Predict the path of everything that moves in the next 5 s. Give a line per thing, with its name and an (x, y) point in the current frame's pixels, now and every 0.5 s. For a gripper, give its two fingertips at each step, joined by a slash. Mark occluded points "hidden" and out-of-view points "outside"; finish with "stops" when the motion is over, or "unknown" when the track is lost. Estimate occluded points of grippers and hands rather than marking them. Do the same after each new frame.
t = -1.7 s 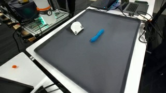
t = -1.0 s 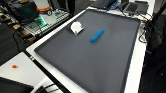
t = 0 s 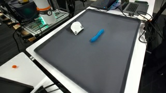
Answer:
white dough scraper: (77, 28) (77, 28) (77, 28) (77, 28) (77, 28) (77, 28) (78, 28) (79, 28) (80, 25) (84, 16) (90, 6)
gripper: (73, 8)/(83, 6) (74, 15)/(84, 15) (73, 18)/(82, 19) (73, 21)/(82, 22) (74, 24)/(83, 25) (75, 25)/(83, 26) (78, 27)/(82, 27) (80, 27)/(80, 27) (81, 25)/(81, 25) (84, 13)/(84, 13) (89, 5)/(89, 5)

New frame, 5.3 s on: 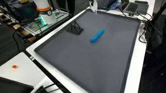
white dough scraper: (94, 7) (97, 8) (98, 9) (100, 9) (103, 15) (105, 20) (106, 23) (107, 25) (106, 26) (106, 27) (105, 28)
gripper: (92, 5)/(92, 5) (96, 9)/(96, 8) (96, 8)/(96, 8) (98, 9)/(99, 9) (101, 15)/(101, 15) (103, 21)/(103, 21) (104, 24)/(104, 24) (105, 25)/(105, 25) (104, 27)/(104, 26) (104, 27)/(104, 27) (103, 28)/(104, 28)

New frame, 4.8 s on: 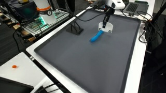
white dough scraper: (106, 27) (105, 28) (104, 28) (103, 28) (102, 27) (102, 25) (103, 22) (105, 20) (104, 22) (103, 25) (101, 27)
gripper: (104, 28)/(104, 27) (103, 28)/(103, 28) (102, 29)/(102, 28) (100, 28)/(100, 28) (100, 27)/(100, 27) (100, 25)/(100, 25) (101, 23)/(102, 22) (103, 20)/(104, 20) (102, 23)/(102, 23) (101, 25)/(101, 25) (99, 27)/(99, 27)

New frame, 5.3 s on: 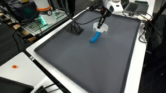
white dough scraper: (100, 28) (100, 29) (100, 30) (99, 30) (100, 30) (100, 30) (100, 29) (101, 27) (100, 29) (99, 30) (98, 31)
gripper: (98, 28)/(98, 28) (98, 29)/(98, 29) (97, 30)/(97, 30) (97, 30)/(97, 30) (98, 30)/(98, 29) (98, 29)/(98, 29) (97, 28)/(98, 28) (99, 27)/(99, 27) (98, 29)/(98, 29) (97, 31)/(97, 30) (96, 31)/(96, 31)

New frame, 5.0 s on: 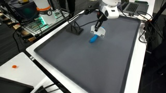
white dough scraper: (98, 31) (98, 32) (98, 32) (98, 32) (98, 32) (99, 30) (101, 28) (100, 30) (99, 31) (97, 32) (96, 33)
gripper: (96, 31)/(96, 31) (95, 32)/(95, 32) (95, 32)/(95, 32) (95, 31)/(96, 31) (96, 31)/(96, 31) (96, 30)/(97, 30) (98, 28)/(98, 28) (97, 30)/(97, 29) (96, 31)/(96, 31) (94, 33)/(94, 32) (93, 33)/(94, 33)

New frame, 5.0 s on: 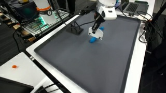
white dough scraper: (96, 33) (95, 34) (95, 35) (95, 35) (95, 35) (95, 34) (94, 34) (93, 33) (92, 33) (92, 31) (92, 30)
gripper: (93, 33)/(94, 33) (93, 34)/(93, 34) (92, 35)/(93, 34) (93, 34)/(93, 34) (93, 34)/(93, 34) (93, 34)/(93, 33) (92, 33)/(92, 33) (90, 33)/(90, 33) (90, 32)/(90, 32) (89, 31)/(90, 31) (89, 29)/(89, 29)

